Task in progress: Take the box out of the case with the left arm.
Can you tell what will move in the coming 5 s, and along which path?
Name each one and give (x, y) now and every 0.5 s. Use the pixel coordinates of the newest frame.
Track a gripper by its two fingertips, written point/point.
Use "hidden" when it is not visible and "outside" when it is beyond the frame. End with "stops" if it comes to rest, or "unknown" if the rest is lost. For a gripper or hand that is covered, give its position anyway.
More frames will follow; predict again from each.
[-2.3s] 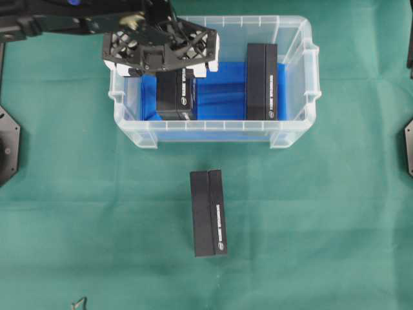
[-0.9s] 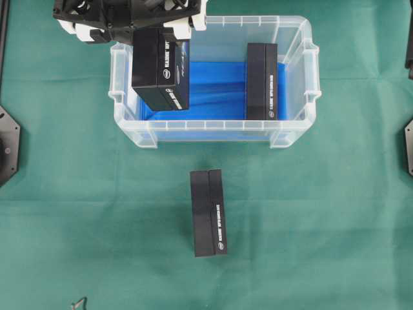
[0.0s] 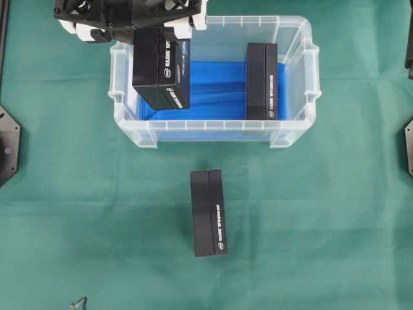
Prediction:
black RealSense box: (161, 62) (161, 62) (161, 94) (144, 155) (132, 204) (140, 206) (152, 212) (159, 216) stops
robot's left gripper: (136, 37)/(181, 36) (136, 37)/(181, 37) (136, 72)/(182, 74) (113, 153)/(159, 155) (97, 204)/(144, 206) (116, 207)/(155, 209) (132, 214)/(166, 217) (136, 217)/(168, 219) (129, 219)/(175, 222) (130, 220)/(177, 223) (107, 200)/(161, 201)

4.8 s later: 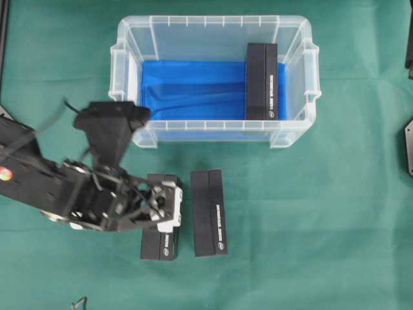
robot's left gripper: (115, 209)/(167, 211) (103, 197)/(159, 199) (69, 191)/(123, 194) (15, 169)/(66, 171) (20, 146)/(70, 151) (23, 81)/(73, 86) (21, 68)/(71, 71) (23, 68)/(72, 71) (40, 65)/(90, 68) (78, 58)/(129, 60) (152, 64)/(204, 68)
robot's right gripper: outside outside outside outside outside outside outside outside outside (402, 97)/(403, 95) (405, 97)/(406, 95)

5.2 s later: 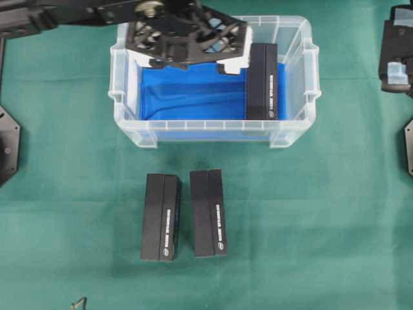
robot's left gripper: (179, 64)/(231, 69) (221, 70)/(273, 75) (246, 78)/(297, 84) (248, 78)/(298, 85) (248, 78)/(299, 84) (247, 76)/(298, 82) (247, 76)/(298, 82) (247, 75)/(297, 81) (243, 74)/(292, 79) (236, 78)/(282, 83) (242, 77)/(288, 81)
robot's right gripper: (412, 97)/outside outside outside stops

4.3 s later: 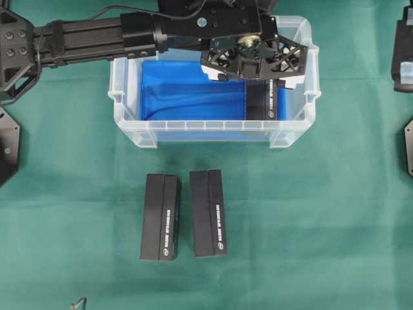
black RealSense box: (261, 83) (261, 84) (261, 84) (262, 84) (264, 85) (266, 85) (265, 82) (272, 71) (278, 60) (277, 57) (277, 61)
robot's left gripper: (236, 77)/(283, 83) (241, 77)/(287, 81) (243, 79)/(288, 82) (237, 84)/(282, 88) (244, 88)/(280, 90) (254, 89)/(287, 90) (252, 85)/(286, 85) (261, 62)/(300, 62) (261, 40)/(305, 37) stops

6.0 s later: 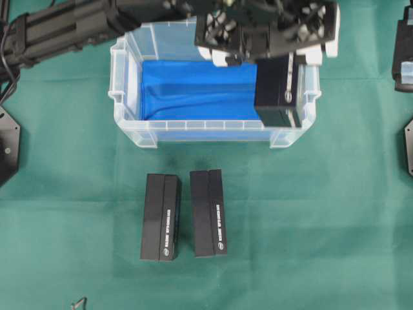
black RealSense box: (279, 76) (284, 147) (274, 208) (266, 201) (259, 203) (255, 206) (255, 206) stops
robot's left gripper: (262, 59)/(307, 59) (264, 135)/(311, 136) (253, 206)/(301, 208) (245, 198)/(289, 200) (239, 205)/(276, 203) (238, 208)/(272, 206) (239, 206)/(273, 206) (234, 206)/(279, 205) (234, 205)/(278, 204) (244, 191)/(295, 191) (234, 169)/(291, 170)

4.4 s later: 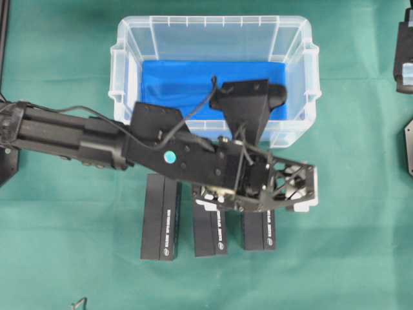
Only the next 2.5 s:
robot's left gripper: (240, 194)/(291, 194) (234, 171)/(291, 171) (197, 174)/(252, 177) (95, 176)/(149, 177) (10, 174)/(60, 177) outside/(38, 166)

